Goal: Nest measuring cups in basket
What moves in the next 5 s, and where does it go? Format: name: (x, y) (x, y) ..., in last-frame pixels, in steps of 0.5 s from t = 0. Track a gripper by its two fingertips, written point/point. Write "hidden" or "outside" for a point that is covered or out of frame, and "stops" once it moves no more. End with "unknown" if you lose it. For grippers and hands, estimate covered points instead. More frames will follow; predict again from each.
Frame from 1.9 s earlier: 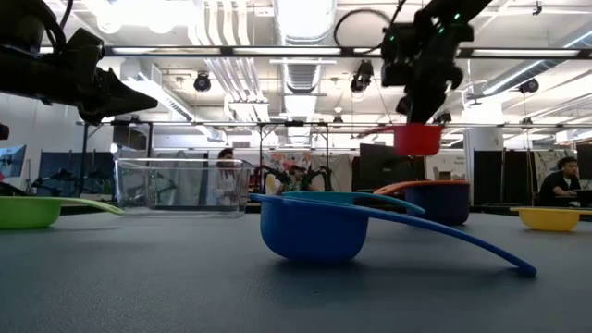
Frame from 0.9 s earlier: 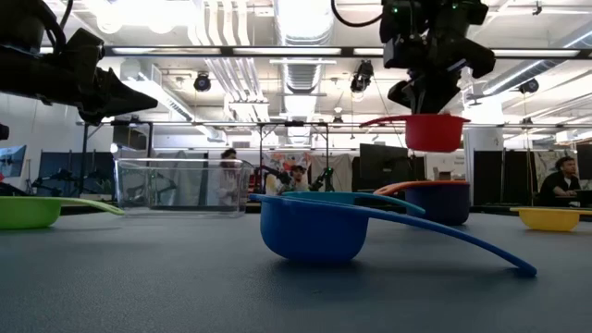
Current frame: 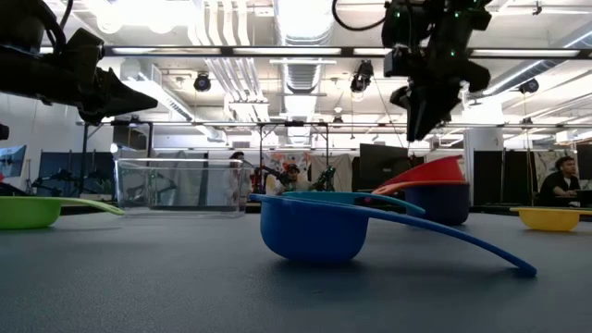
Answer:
red measuring cup: (430, 176) (430, 176) (430, 183) (430, 189) stops
robot's left gripper: (156, 106)/(156, 106) (156, 106)/(156, 106) (156, 106)/(156, 106) (156, 106)/(156, 106) (156, 106)/(156, 106) (156, 105)/(156, 105) (158, 85)/(158, 85) (188, 47)/(188, 47) (252, 99)/(252, 99) (277, 122)/(277, 122) (316, 171)/(319, 169)
robot's right gripper: (419, 136)/(413, 136) (397, 110)/(397, 111) (429, 143)/(428, 143) (431, 144)/(431, 145) (433, 70)/(430, 72) (460, 39)/(456, 42) (456, 44)/(453, 46) (452, 48)/(449, 50) (454, 56)/(450, 57) (456, 64)/(452, 66) (456, 63)/(453, 64)

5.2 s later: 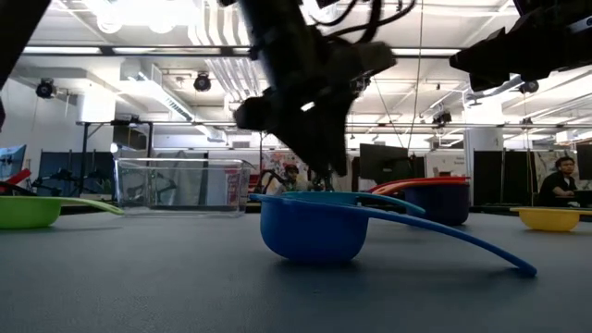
teal measuring cup: (329, 207) (327, 207) (324, 207) (322, 207) (322, 207) (322, 207) (322, 207) (310, 207) (324, 191) (362, 166) (400, 142)
robot's left gripper: (329, 178)/(342, 175) (338, 182)/(368, 189) (291, 195)/(311, 214) (260, 187)/(278, 200) (236, 193)/(267, 187) (249, 193)/(283, 183) (262, 210)/(296, 199) (274, 210)/(287, 207) (297, 202)/(298, 202) (347, 130)/(347, 130) (406, 138)/(406, 138)
robot's right gripper: (456, 63)/(453, 64) (456, 63)/(453, 65) (456, 64)/(453, 65) (456, 65)/(453, 66) (455, 63)/(452, 65) (455, 64)/(452, 65) (455, 64)/(452, 65) (455, 64)/(452, 65) (456, 64)/(452, 66) (460, 64)/(457, 65) (479, 35)/(475, 38)

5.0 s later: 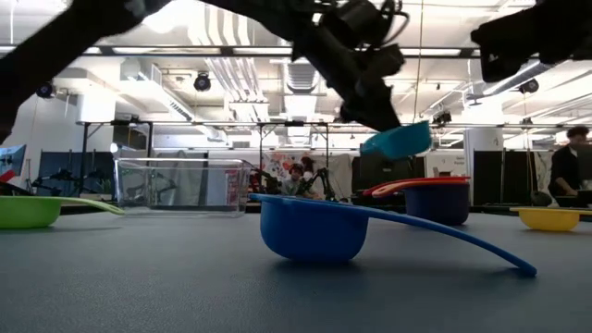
red measuring cup: (430, 193) (418, 191) (415, 191) (415, 192) (415, 192) (415, 192) (418, 192) stops
teal measuring cup: (400, 142) (412, 166) (416, 177) (417, 185) stops
dark purple measuring cup: (434, 203) (425, 203) stops
robot's left gripper: (406, 138)/(406, 138) (418, 167)/(418, 167) (410, 164)/(416, 161) (392, 167)/(403, 167) (378, 144)/(390, 141) (351, 160)/(364, 154) (351, 191)/(364, 185) (374, 193)/(388, 185) (374, 196)/(388, 187) (377, 196)/(392, 187) (382, 192)/(397, 182)
robot's right gripper: (479, 35)/(475, 38) (488, 44)/(484, 47) (488, 44)/(484, 47) (490, 52)/(485, 54) (500, 58)/(495, 61) (494, 35)/(489, 38) (494, 35)/(489, 38) (488, 91)/(485, 93) (487, 145)/(485, 146) (476, 183)/(476, 183) (449, 181)/(449, 181)

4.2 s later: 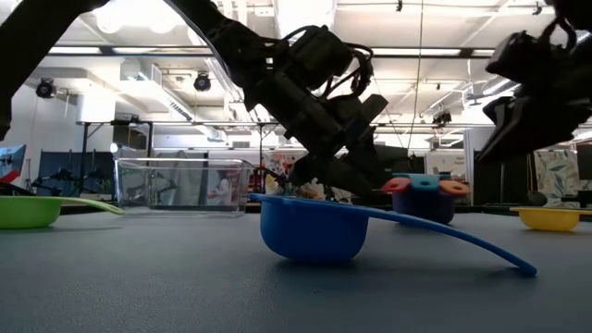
robot's left gripper: (375, 196)/(390, 187) (378, 196)/(393, 186) (382, 192)/(398, 182) (371, 179)/(387, 171) (358, 151)/(378, 144) (376, 162)/(416, 146) (383, 174)/(426, 172) (404, 171)/(452, 162) (408, 165)/(457, 155) (403, 167)/(452, 159) (404, 182)/(454, 174)
robot's right gripper: (483, 163)/(481, 162) (470, 190)/(470, 190) (444, 176)/(444, 176) (461, 160)/(461, 160) (477, 127)/(477, 127) (479, 121)/(479, 121) stops

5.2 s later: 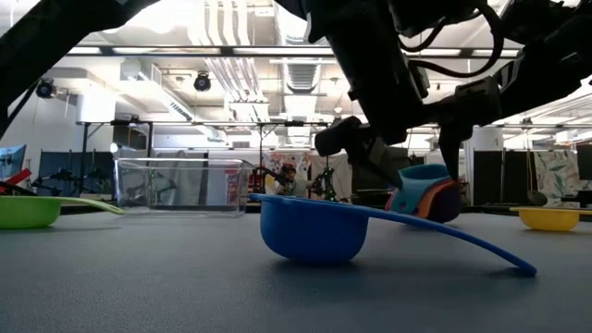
red measuring cup: (425, 191) (432, 192) (432, 192) (432, 192) (435, 192) (430, 186) (402, 173) (366, 166) (329, 160) (291, 155) (269, 176)
teal measuring cup: (421, 184) (429, 187) (429, 187) (429, 187) (433, 187) (429, 180) (402, 167) (366, 160) (329, 154) (291, 149) (269, 170)
orange measuring cup: (429, 196) (433, 197) (433, 197) (433, 197) (435, 197) (430, 190) (403, 178) (366, 171) (329, 165) (292, 160) (270, 181)
dark purple measuring cup: (432, 201) (433, 203) (433, 203) (433, 203) (436, 203) (431, 196) (403, 183) (368, 177) (331, 172) (295, 167) (273, 189)
robot's left gripper: (404, 183)/(454, 176) (398, 167)/(446, 162) (399, 187)/(447, 184) (399, 194)/(440, 193) (409, 195)/(428, 195) (403, 183)/(421, 184) (370, 166)/(386, 170) (337, 149)/(351, 154) (310, 146)/(325, 147) (249, 156)/(260, 153) (218, 189)/(228, 186)

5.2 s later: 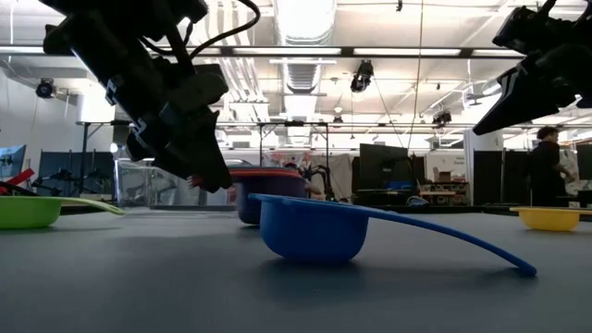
lime green measuring cup: (33, 211) (33, 211) (33, 211) (31, 211) (27, 210) (64, 194) (166, 144) (220, 128) (243, 131) (198, 175) (177, 216)
robot's left gripper: (216, 191)/(227, 187) (186, 184)/(202, 176) (90, 178)/(112, 177) (43, 189)/(66, 190) (8, 214)/(32, 217) (74, 204)/(75, 204) (187, 131)/(187, 131) (254, 114)/(254, 114) (241, 136)/(241, 136) (174, 194)/(173, 194) (173, 187)/(176, 180)

